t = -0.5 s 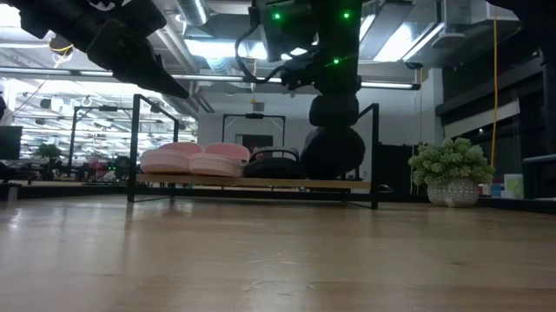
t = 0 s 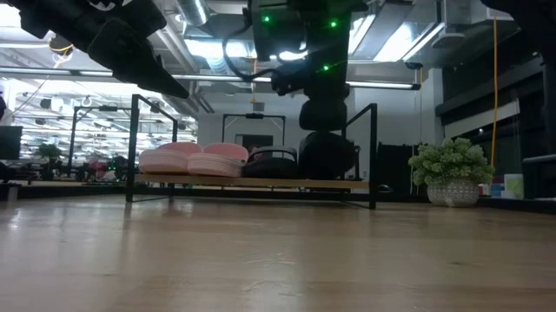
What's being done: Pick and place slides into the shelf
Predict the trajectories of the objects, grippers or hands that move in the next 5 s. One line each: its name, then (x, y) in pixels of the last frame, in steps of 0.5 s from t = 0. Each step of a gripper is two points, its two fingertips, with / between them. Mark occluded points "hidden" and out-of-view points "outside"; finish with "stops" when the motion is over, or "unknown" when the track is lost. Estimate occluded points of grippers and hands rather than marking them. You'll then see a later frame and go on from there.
robot's left gripper: (187, 96)/(184, 94) (187, 96)/(184, 94) (187, 96)/(184, 94) (187, 96)/(184, 94) (190, 92)/(187, 89) (192, 81)/(189, 77) (186, 64)/(181, 60) (171, 25)/(165, 18) (138, 14)/(130, 6) (137, 55)/(129, 49) (138, 70)/(128, 64)
robot's right gripper: (324, 134)/(324, 134) (326, 141)/(326, 140) (326, 146)/(327, 138) (309, 126)/(313, 117) (319, 87)/(319, 86) (320, 62)/(321, 62) (301, 106)/(301, 105) (303, 41)/(303, 41) outside outside (407, 20)/(406, 21)

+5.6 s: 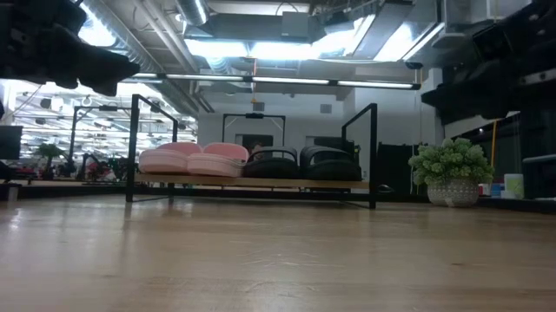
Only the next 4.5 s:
robot's right gripper: (424, 97)/(424, 97) (424, 101)/(423, 101) (426, 78)/(425, 79) (441, 77)/(440, 77) (436, 75)/(436, 76) stops

